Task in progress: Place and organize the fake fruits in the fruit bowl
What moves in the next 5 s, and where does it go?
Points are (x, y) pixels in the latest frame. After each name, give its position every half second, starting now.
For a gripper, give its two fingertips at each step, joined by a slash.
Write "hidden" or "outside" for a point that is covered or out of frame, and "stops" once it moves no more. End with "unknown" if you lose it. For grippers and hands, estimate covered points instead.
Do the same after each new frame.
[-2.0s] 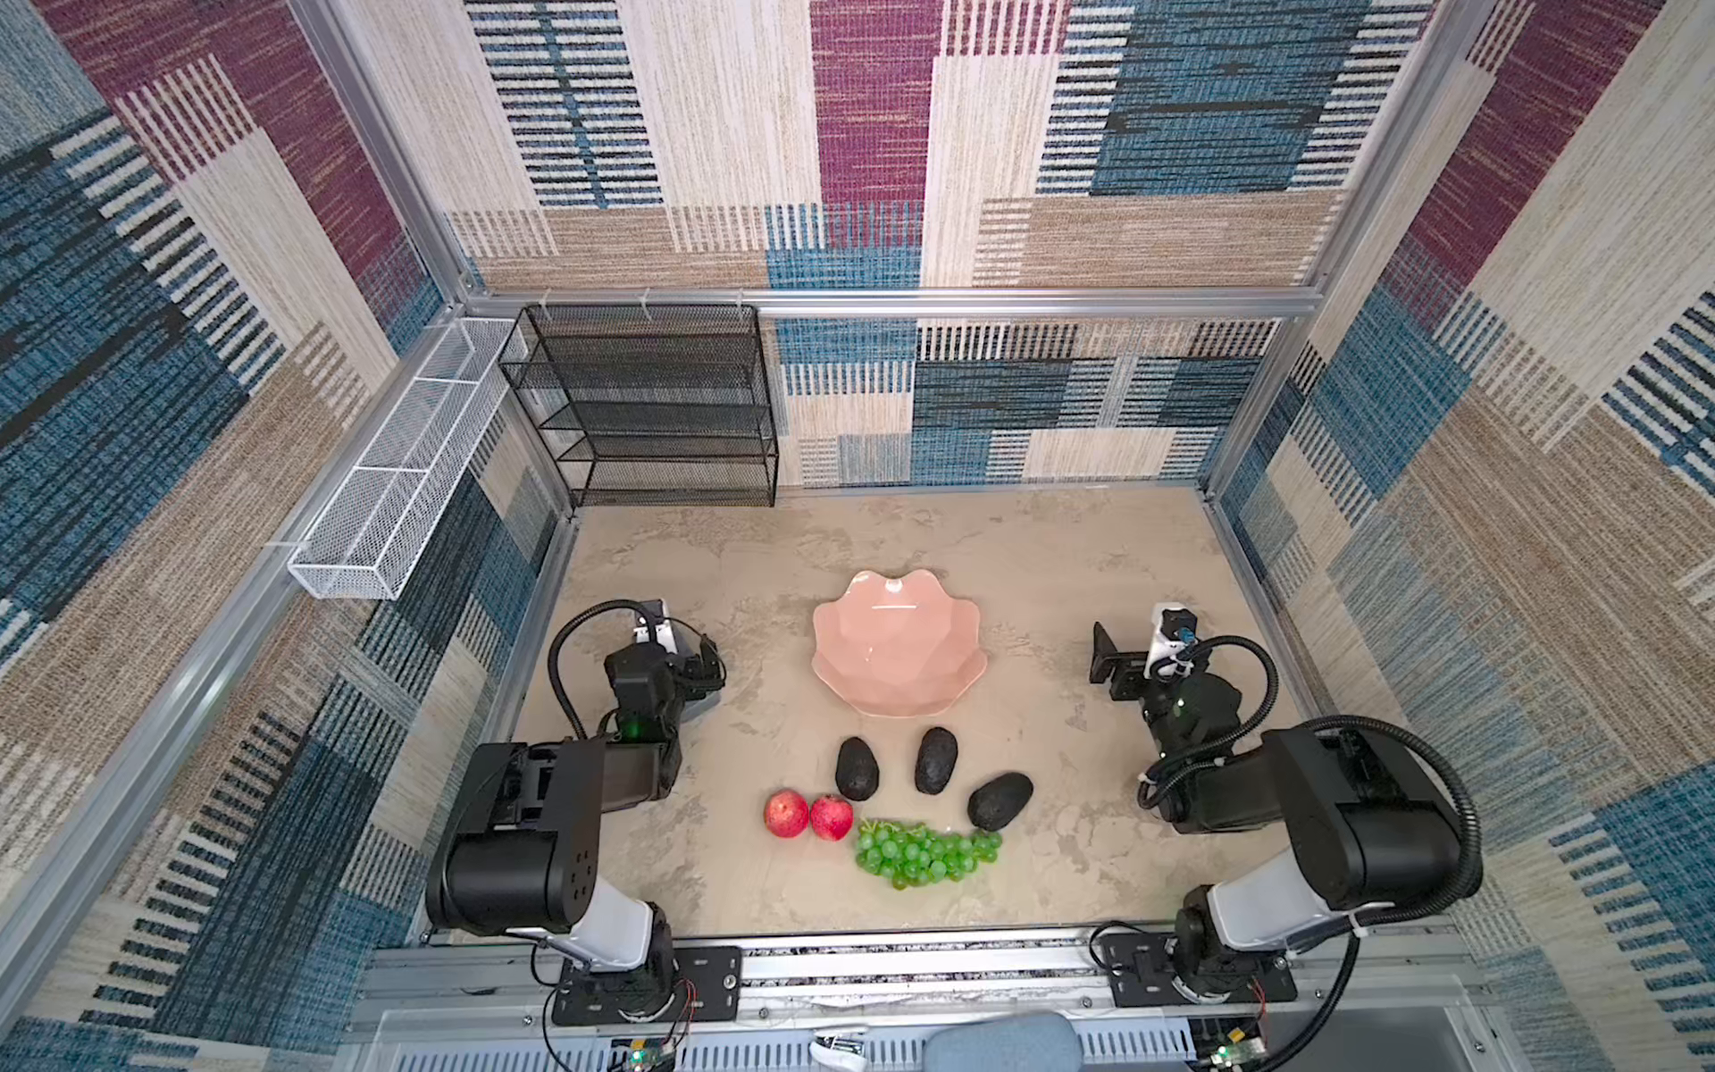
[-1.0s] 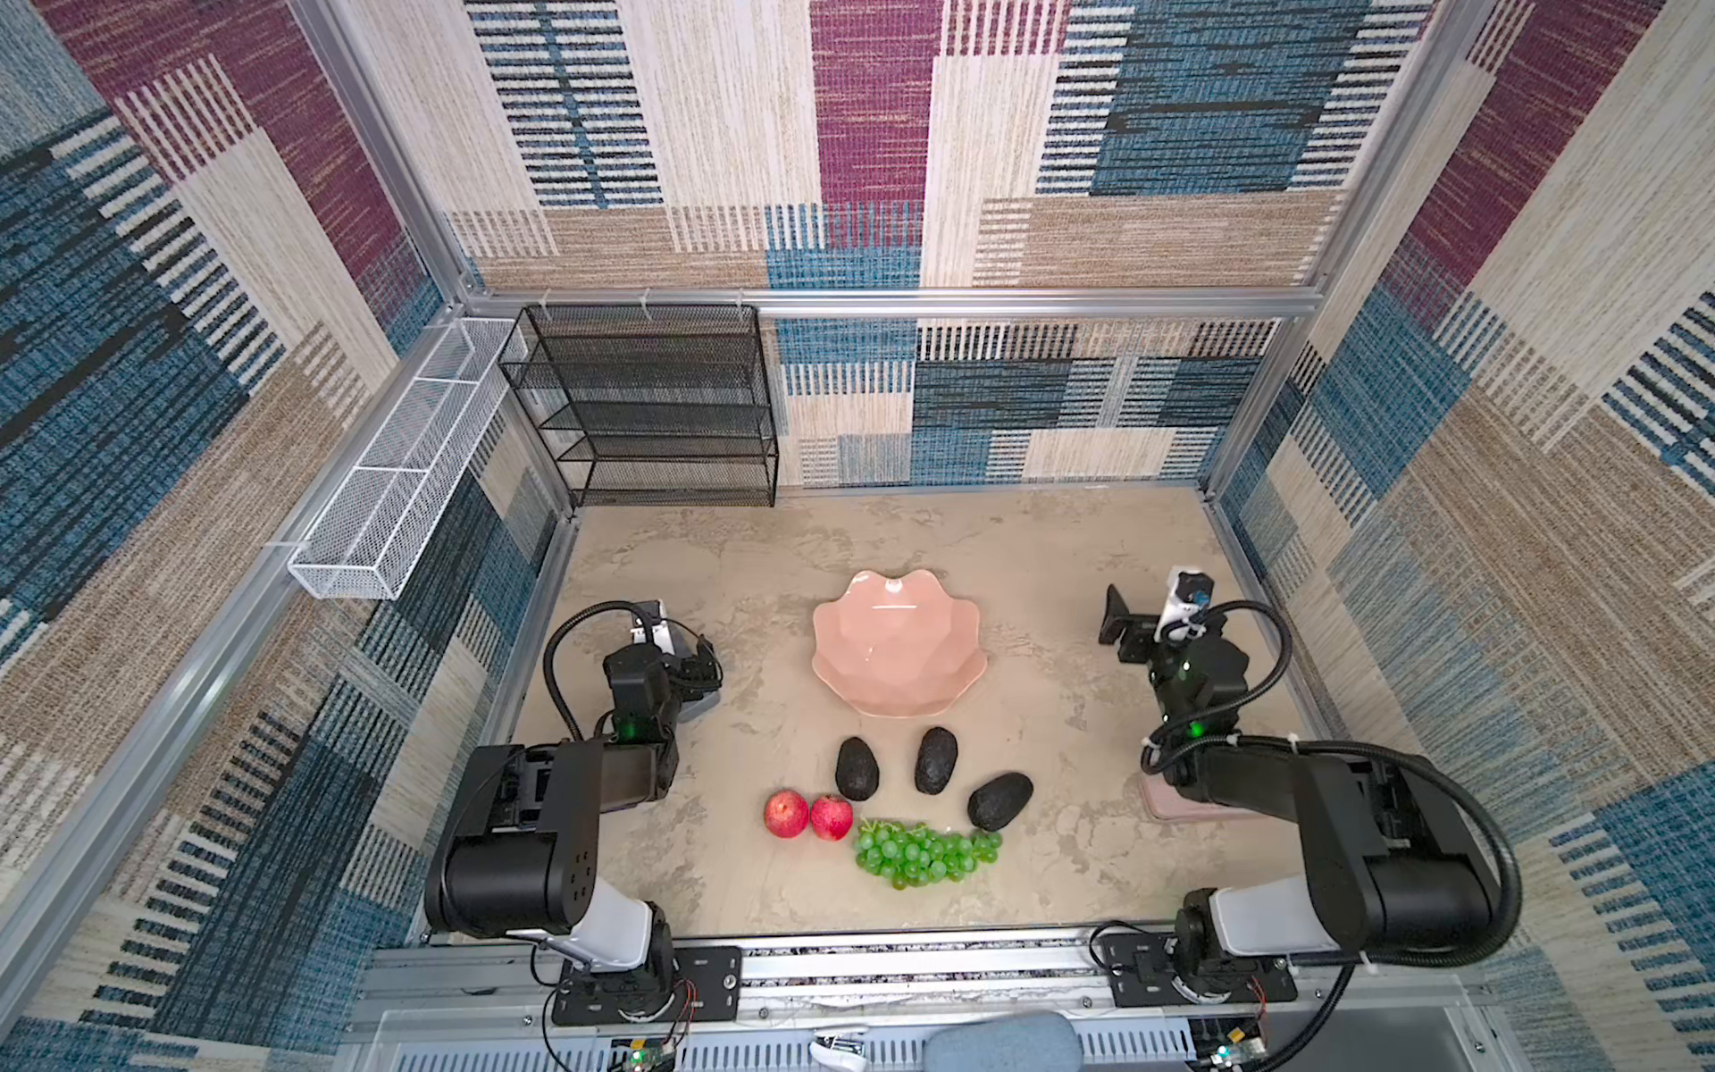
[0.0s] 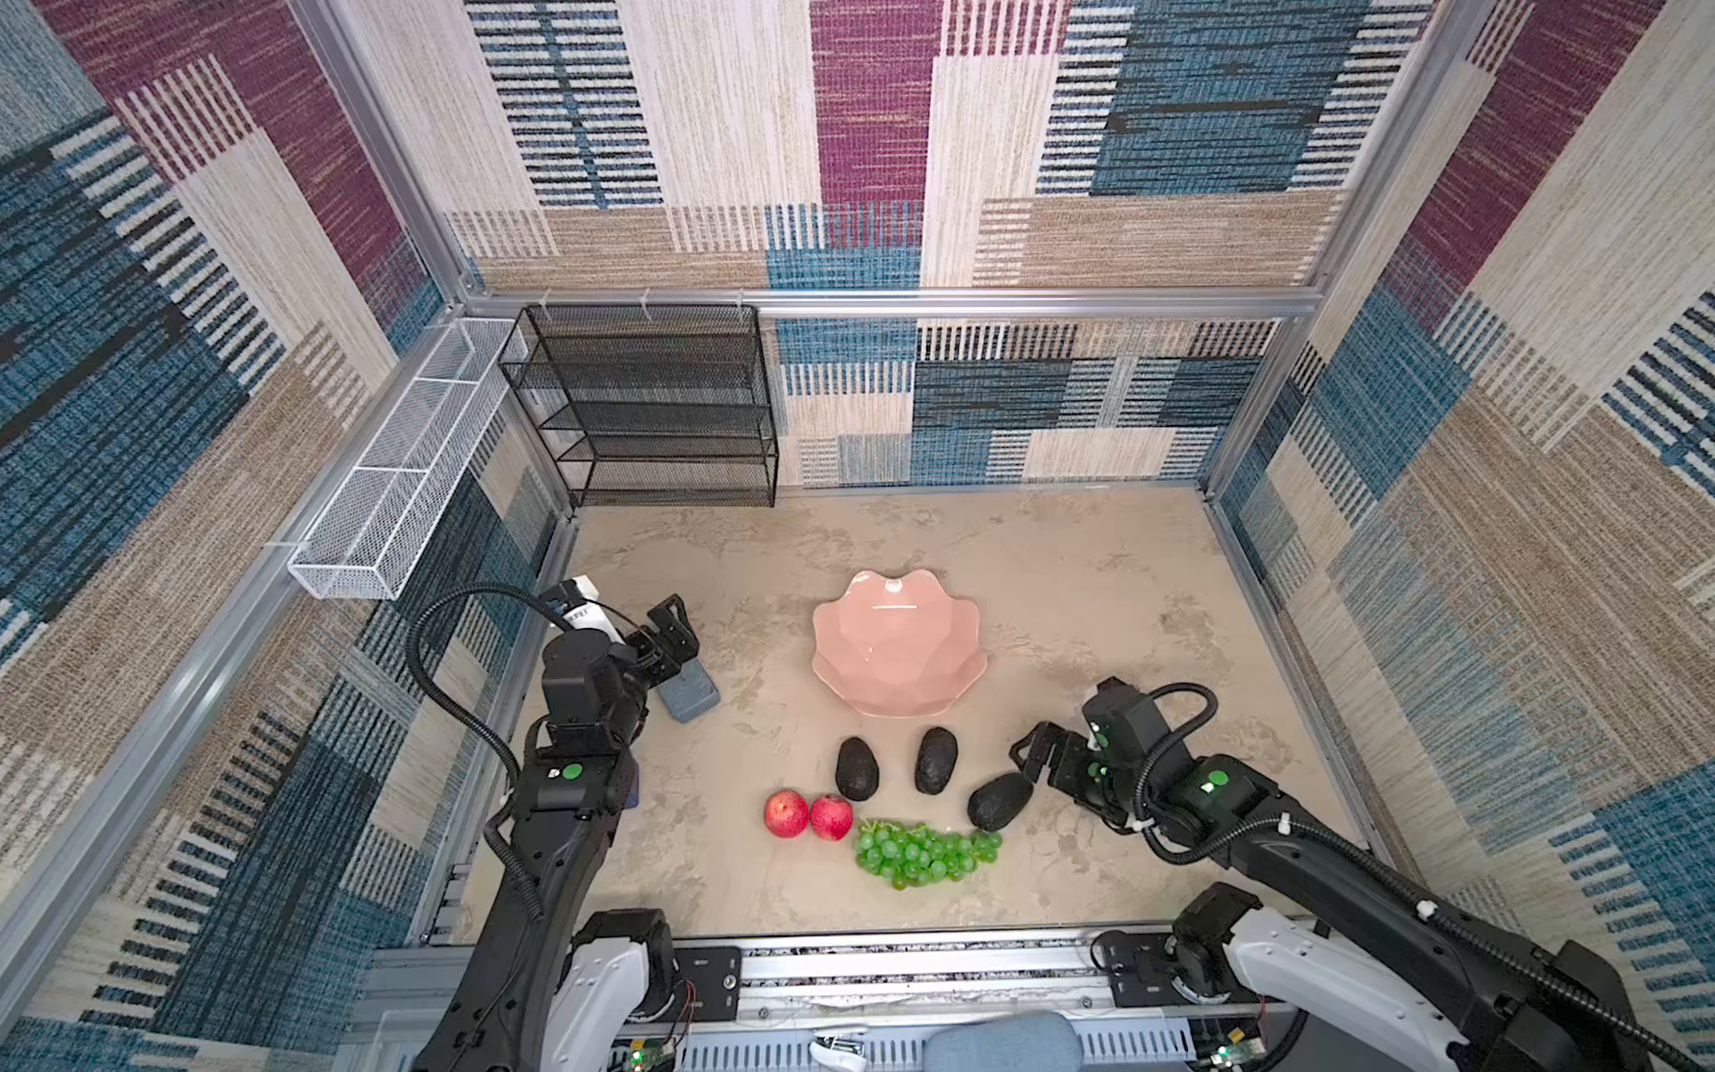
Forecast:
dark avocado: (1000, 799) (1000, 799) (994, 799) (987, 696) (903, 641) (882, 643) stops
red apple: (785, 812) (785, 812) (785, 812) (785, 812) (785, 812) (785, 812) (785, 812) (787, 812) (796, 728) (839, 671) (854, 664)
robot's left gripper: (619, 632)/(677, 599) (625, 638)/(681, 604) (625, 641)/(681, 606) (626, 646)/(682, 612) (658, 683)/(709, 650) (706, 746)/(752, 718) (752, 799)/(802, 780) (765, 821)/(808, 807) (767, 744)/(802, 736) (832, 659)/(865, 656) (839, 660)/(878, 656)
robot's right gripper: (1012, 752)/(1070, 784) (979, 794)/(1038, 828) (971, 781)/(1011, 802) (987, 690)/(1020, 700) (874, 620)/(907, 615) (862, 642)/(900, 634) (885, 569)/(946, 562) (912, 586)/(974, 581) (920, 591)/(983, 586) (958, 634)/(1024, 629) (964, 682)/(1025, 676)

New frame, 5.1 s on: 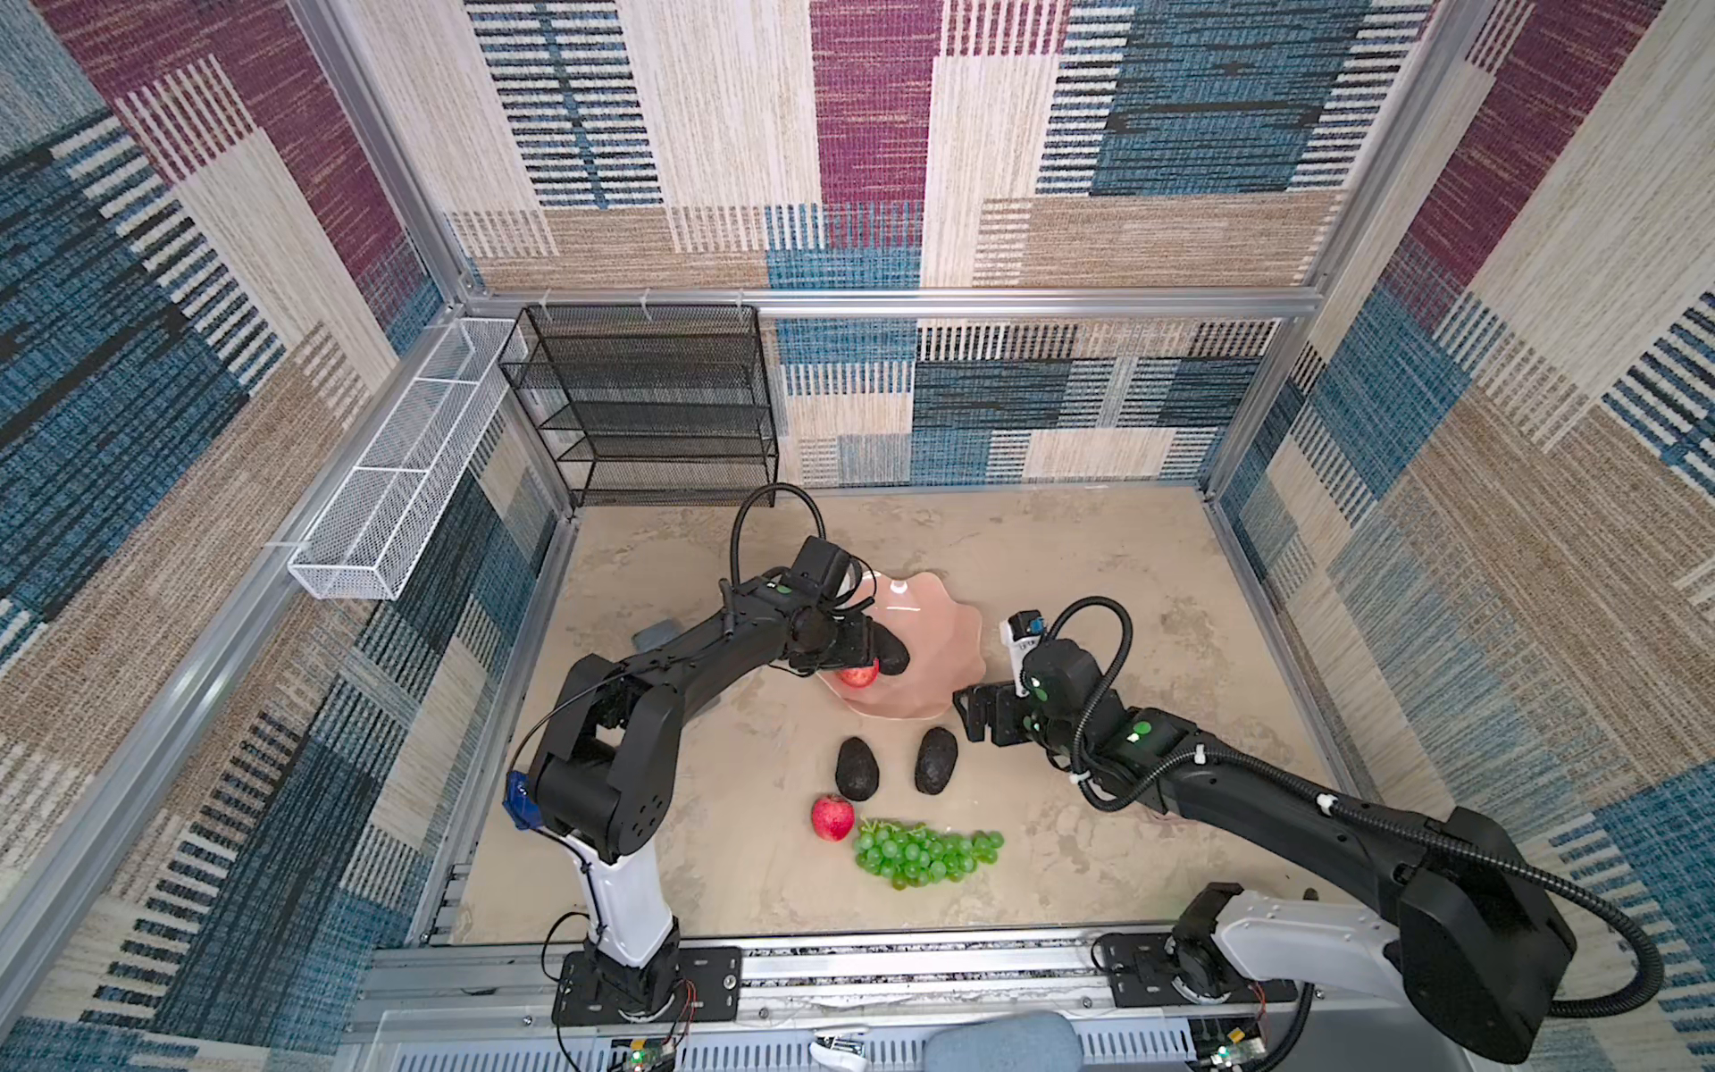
pink scalloped fruit bowl: (898, 643) (898, 643) (898, 643) (898, 643) (898, 643) (898, 643) (905, 638) (922, 619) (939, 592) stops
dark avocado: (884, 646) (884, 646) (884, 646) (884, 646) (879, 642) (876, 641) (883, 632) (899, 615) (916, 603) stops
dark avocado: (935, 758) (935, 758) (978, 724) (925, 646) (919, 657) (916, 662) (922, 649) (930, 615) (927, 580) (922, 582) hidden
dark avocado: (857, 769) (857, 769) (857, 769) (857, 769) (857, 769) (857, 769) (878, 730) (898, 690) (906, 679) (938, 608) (952, 577)
red apple: (855, 665) (852, 659) (852, 659) (852, 659) (850, 659) (849, 659) (859, 644) (887, 625) (934, 616) (964, 593) (962, 589)
robot's left gripper: (837, 656)/(876, 653) (761, 621)/(813, 615) (718, 676)/(774, 665) (745, 706)/(795, 697) (784, 745)/(829, 740) (824, 757)/(869, 757) (847, 747)/(875, 748) (904, 645)/(932, 649) (877, 670)/(905, 674) (937, 592)/(965, 597) (950, 565)/(975, 569)
robot's right gripper: (954, 698)/(1013, 690) (913, 766)/(958, 758) (964, 734)/(996, 733) (911, 650)/(941, 647) (889, 658)/(939, 654) (918, 608)/(983, 604) (938, 620)/(1005, 618) (973, 622)/(1041, 624) (979, 629)/(1048, 631) (996, 640)/(1064, 645) (1011, 664)/(1079, 671)

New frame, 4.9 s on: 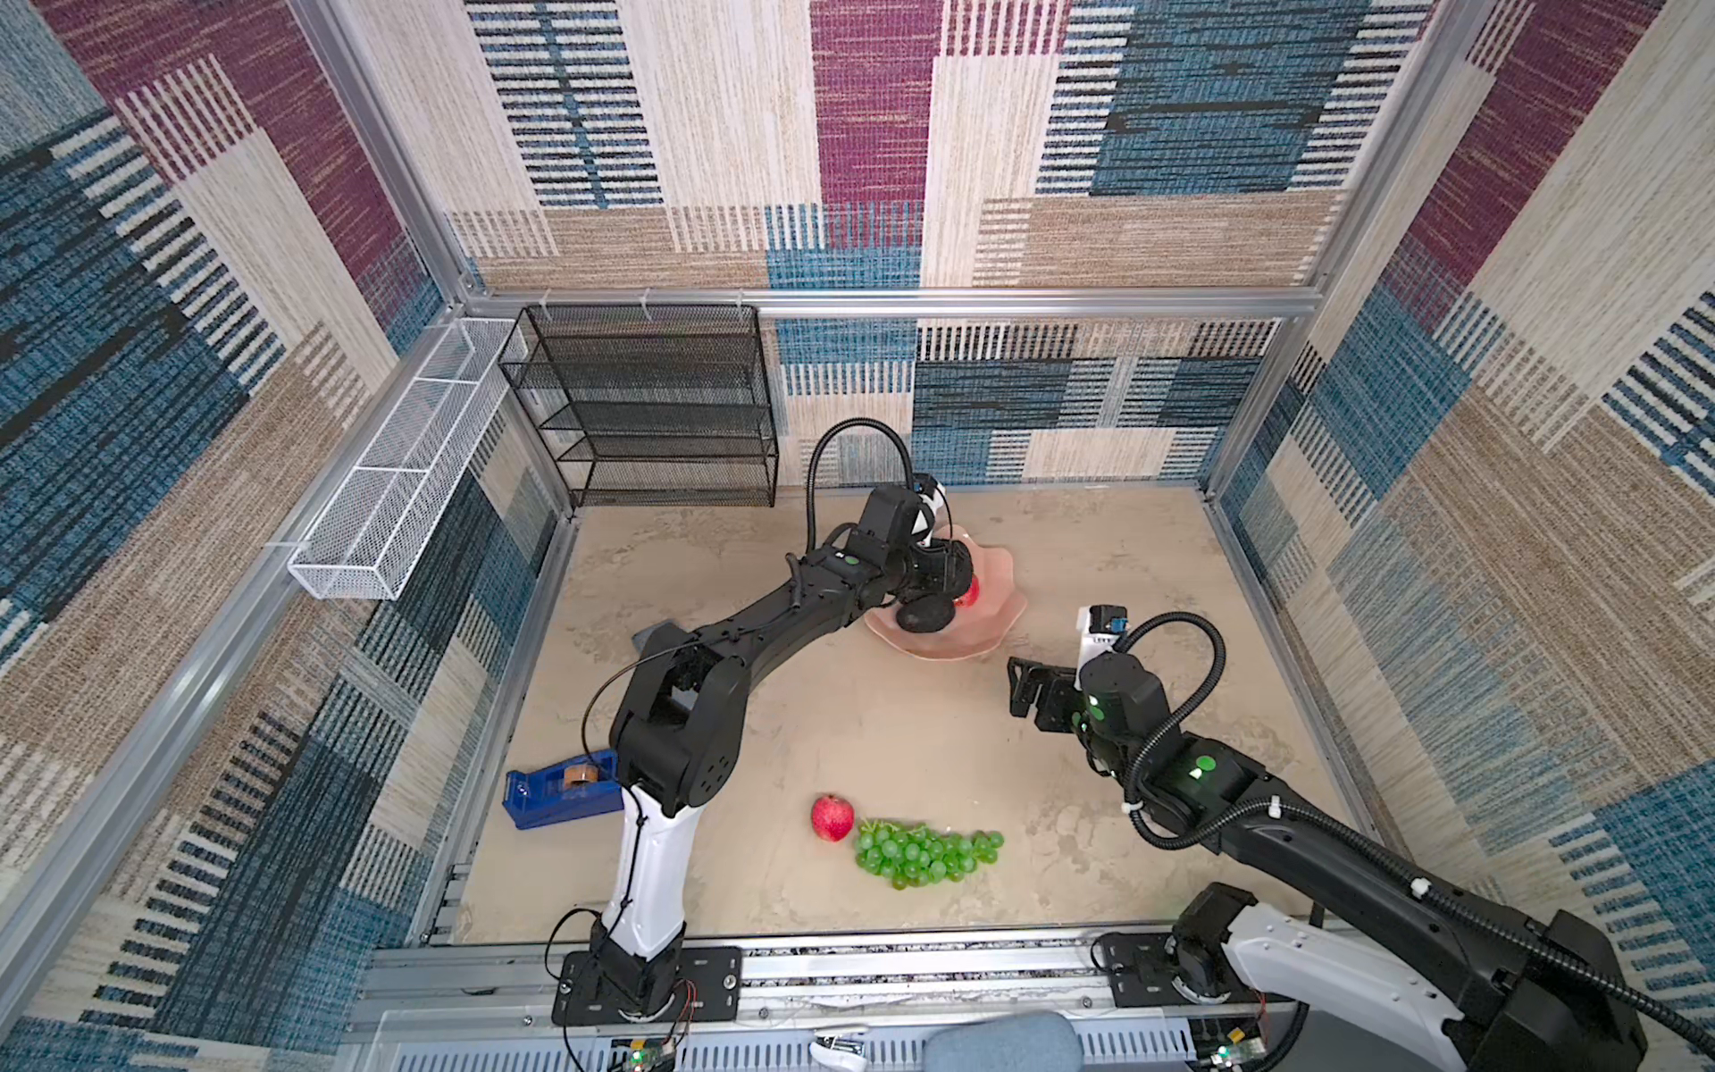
dark avocado: (951, 571) (956, 616) stops
robot's left gripper: (943, 558)/(968, 561) (948, 604)/(975, 608) (924, 570)/(961, 575) (713, 650)/(758, 634) (680, 662)/(726, 641) (677, 665)/(723, 643) (674, 671)/(721, 648) (672, 670)/(718, 647) (702, 667)/(745, 650) (790, 696)/(827, 690) (822, 676)/(858, 686)
robot's right gripper: (1010, 662)/(1078, 669) (1006, 668)/(1074, 675) (987, 664)/(1052, 661) (846, 791)/(888, 738) (806, 842)/(834, 790) (804, 798)/(825, 769) (810, 833)/(836, 791) (833, 737)/(852, 718) (940, 568)/(963, 563) (976, 575)/(1009, 572) (938, 643)/(994, 622)

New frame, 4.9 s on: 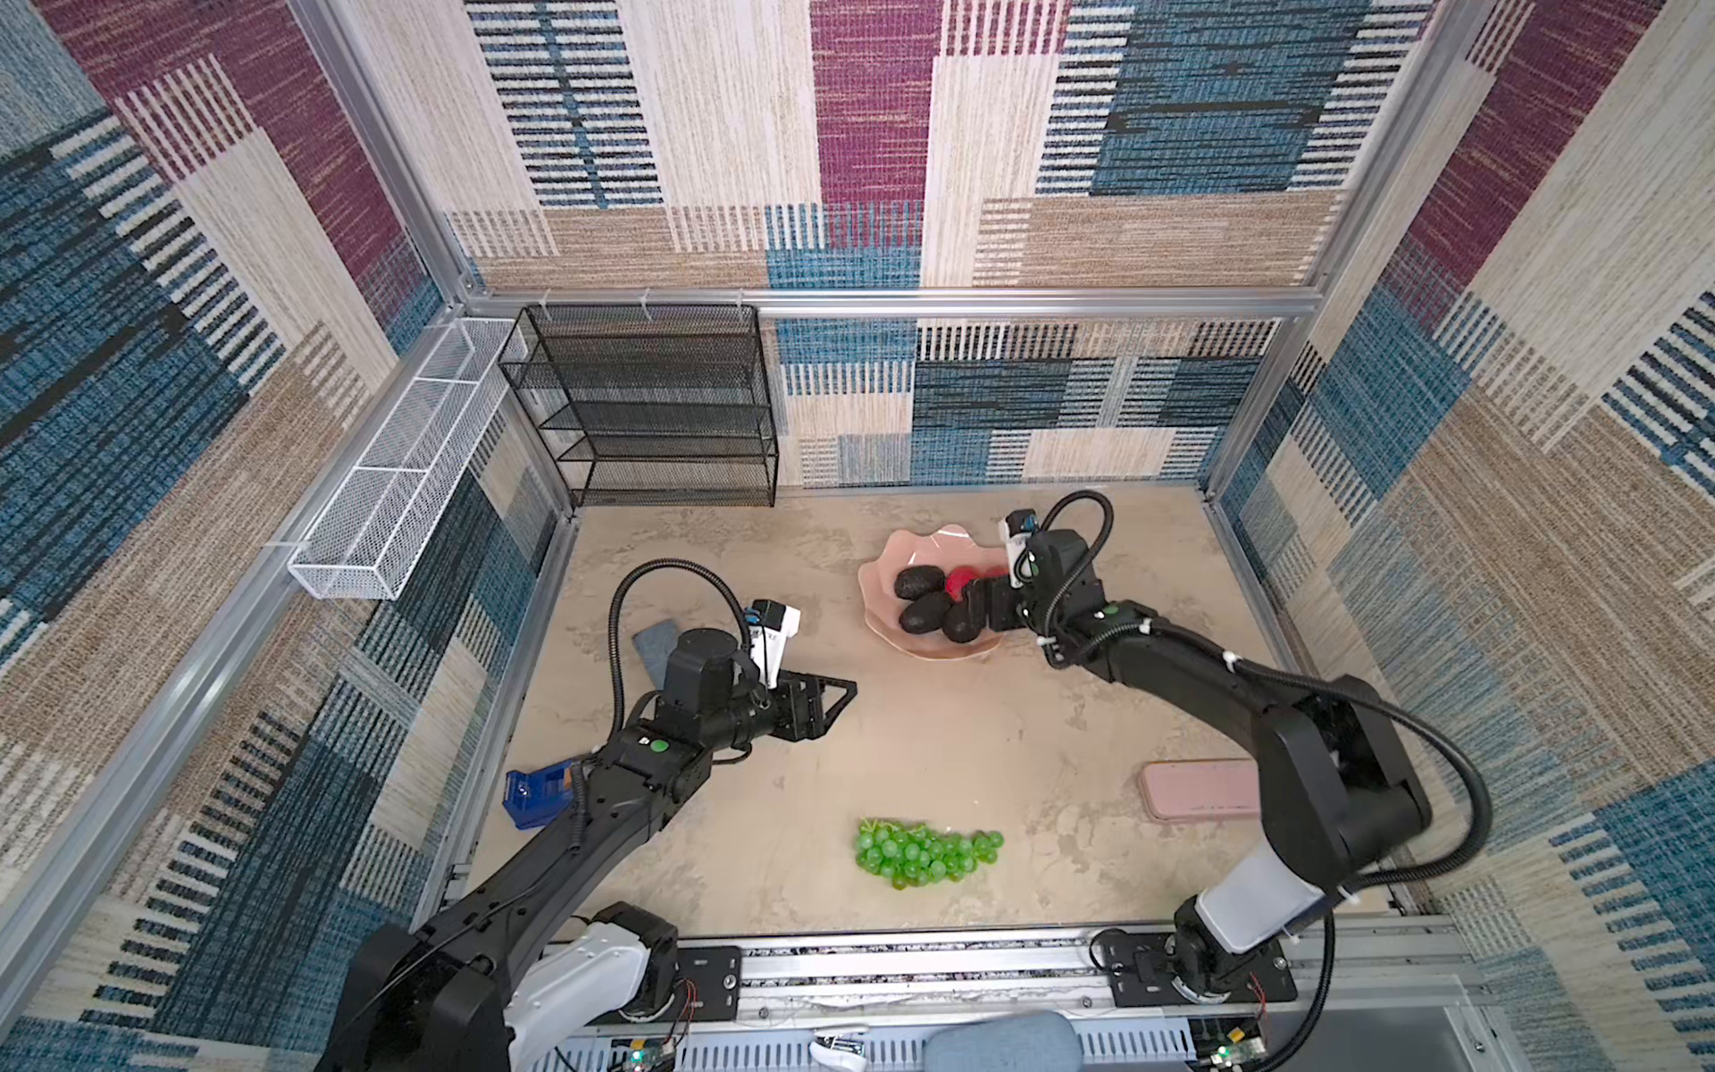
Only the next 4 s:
green grape bunch: (925, 852) (925, 852) (925, 852) (916, 806) (905, 681) (895, 576) stops
robot's left gripper: (819, 682)/(855, 689) (829, 670)/(859, 689) (819, 668)/(852, 689) (813, 666)/(848, 686) (812, 656)/(847, 678) (809, 652)/(846, 673) (794, 642)/(837, 661) (655, 657)/(727, 650) (629, 660)/(698, 650)
robot's right gripper: (960, 593)/(1016, 584) (897, 830)/(930, 768) (889, 884)/(917, 831) (889, 826)/(904, 807) (899, 590)/(920, 582) (874, 568)/(894, 562) (879, 557)/(934, 548) (1031, 600)/(1100, 595) (1105, 631)/(1179, 638)

